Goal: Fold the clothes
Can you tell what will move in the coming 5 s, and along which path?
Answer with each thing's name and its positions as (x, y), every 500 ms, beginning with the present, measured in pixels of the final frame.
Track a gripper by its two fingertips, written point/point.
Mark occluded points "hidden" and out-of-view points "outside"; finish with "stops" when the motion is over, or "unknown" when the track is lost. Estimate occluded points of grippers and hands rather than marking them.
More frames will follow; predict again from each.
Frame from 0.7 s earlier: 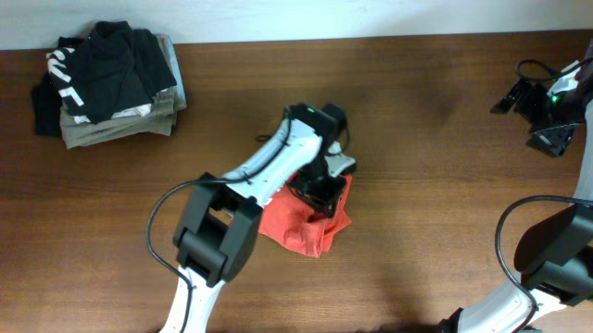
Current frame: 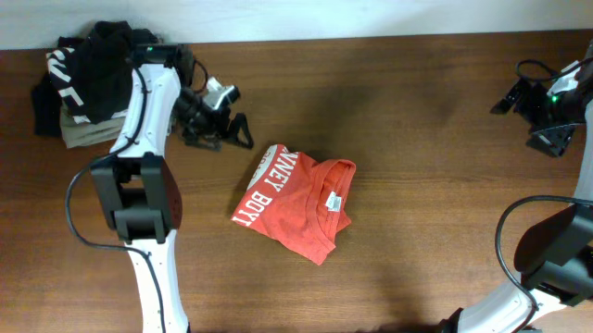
red T-shirt with white lettering: (297, 202) (272, 154) (246, 107) (183, 81) (111, 61) (97, 58) stops
robot's left gripper: (223, 146)/(254, 144) (276, 183)/(287, 182) (227, 96)/(228, 96) (120, 35)/(121, 35) (43, 75)/(63, 66) (77, 19)/(77, 19) (74, 0)/outside (108, 37)/(149, 29) (117, 75)/(171, 69) (150, 191)/(205, 202) (143, 212)/(195, 212)

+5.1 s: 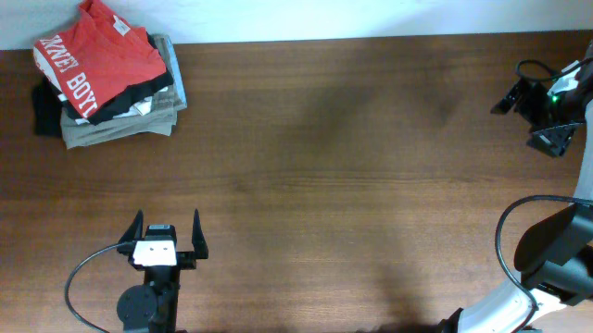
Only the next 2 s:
robot's right gripper: (493, 111)/(528, 141) (496, 89)/(547, 115) (428, 191)/(476, 191) (402, 206)/(449, 198) (402, 206)/(449, 197)

